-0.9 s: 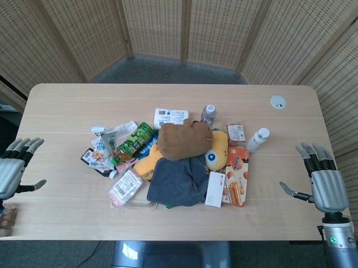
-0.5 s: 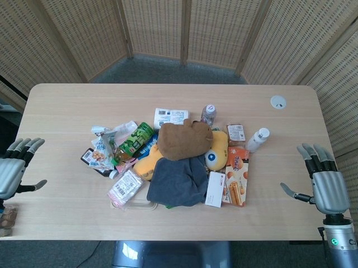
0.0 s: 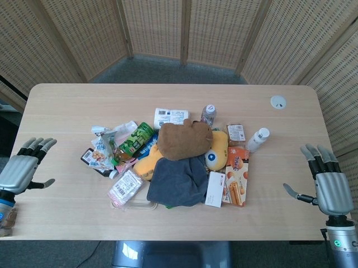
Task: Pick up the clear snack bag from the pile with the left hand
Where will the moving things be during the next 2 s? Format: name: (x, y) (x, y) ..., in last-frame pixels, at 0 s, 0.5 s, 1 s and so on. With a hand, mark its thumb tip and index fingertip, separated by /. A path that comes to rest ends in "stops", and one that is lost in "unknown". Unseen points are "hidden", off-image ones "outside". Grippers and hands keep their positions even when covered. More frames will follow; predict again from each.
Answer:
clear snack bag: (103, 148) (103, 148) (105, 147) (111, 142) (98, 127)
green tea bottle: (133, 143) (133, 143) (133, 143) (138, 141) (141, 143)
left robot hand: (54, 180)/(56, 140) (78, 172)/(85, 137) (97, 166)/(112, 131) (107, 158)/(116, 133) (94, 145)/(102, 117)
right robot hand: (284, 184)/(301, 147) (290, 185)/(310, 149) (298, 185)/(319, 149) (304, 185)/(327, 149) (300, 185)/(323, 149)

